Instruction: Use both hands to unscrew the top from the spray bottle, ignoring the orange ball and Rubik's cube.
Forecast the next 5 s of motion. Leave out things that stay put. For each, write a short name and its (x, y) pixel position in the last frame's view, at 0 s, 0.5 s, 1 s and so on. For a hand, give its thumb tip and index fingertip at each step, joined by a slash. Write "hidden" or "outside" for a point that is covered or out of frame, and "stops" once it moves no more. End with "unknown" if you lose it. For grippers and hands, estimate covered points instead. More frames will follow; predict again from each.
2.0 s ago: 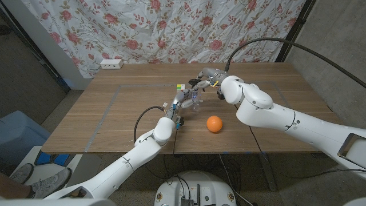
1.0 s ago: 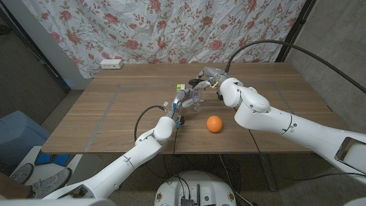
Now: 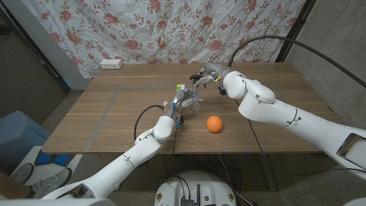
clear plastic bottle: (196, 99) (194, 98) (193, 98) (192, 98) (190, 98) (188, 100) (186, 100) (184, 100) stops
black spray top with tube: (196, 80) (197, 77) (198, 74) (200, 70) (202, 67) (206, 64) (214, 63) (223, 64) (230, 68) (230, 72) (231, 75)
left robot hand: (202, 100)/(196, 90) (201, 100)/(194, 89) (200, 99)/(193, 89) (198, 99)/(192, 89) (196, 100)/(190, 90) (194, 100)/(188, 90) (192, 101)/(186, 92) (191, 101)/(184, 91) (189, 100)/(183, 90) stops
right robot hand: (194, 85)/(198, 75) (196, 81)/(200, 72) (196, 78)/(201, 68) (197, 75)/(197, 62) (199, 72)/(197, 59) (204, 68)/(200, 58) (212, 67)/(217, 57) (220, 69)/(226, 59) (227, 72)/(232, 64) (227, 75)/(233, 68) (228, 79)/(234, 72)

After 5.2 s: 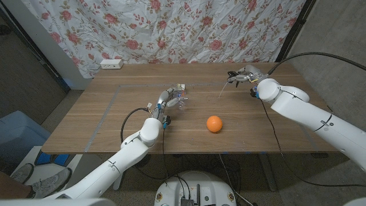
black spray top with tube: (232, 77) (231, 80) (230, 82) (229, 85) (228, 90) stops
right robot hand: (228, 80)/(234, 73) (227, 83)/(234, 76) (227, 85)/(233, 79) (226, 88)/(233, 82) (226, 89)/(231, 85) (226, 91)/(229, 86) (226, 90)/(230, 86) (227, 88)/(232, 84) (228, 86)/(234, 83) (229, 84)/(236, 81) (230, 80)/(236, 79)

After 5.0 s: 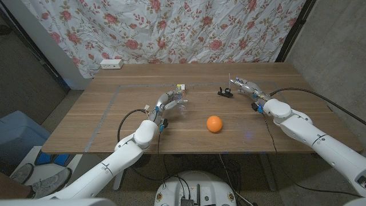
left robot hand: (187, 101)/(180, 93) (185, 103)/(178, 95) (184, 104)/(178, 96) (184, 106)/(178, 98) (184, 107)/(178, 99) (183, 107)/(178, 99) (183, 109)/(178, 99) (182, 110)/(177, 98) (181, 112)/(176, 97) (179, 110)/(173, 97) (175, 106)/(170, 95)
right robot hand: (230, 80)/(236, 79) (234, 76)/(238, 82) (238, 75)/(239, 82) (240, 75)/(240, 83) (241, 76)/(240, 83) (241, 77)/(241, 84) (242, 78)/(241, 85) (242, 78)/(242, 85) (242, 78)/(242, 85) (243, 78)/(242, 85) (246, 76)/(244, 82)

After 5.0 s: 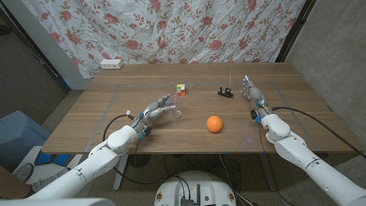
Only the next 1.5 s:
left robot hand: (175, 106)/(170, 95) (169, 102)/(165, 92) (164, 97)/(161, 88) (159, 90)/(157, 84)
right robot hand: (246, 76)/(244, 82) (248, 73)/(244, 79) (250, 70)/(244, 76) (250, 68)/(242, 74)

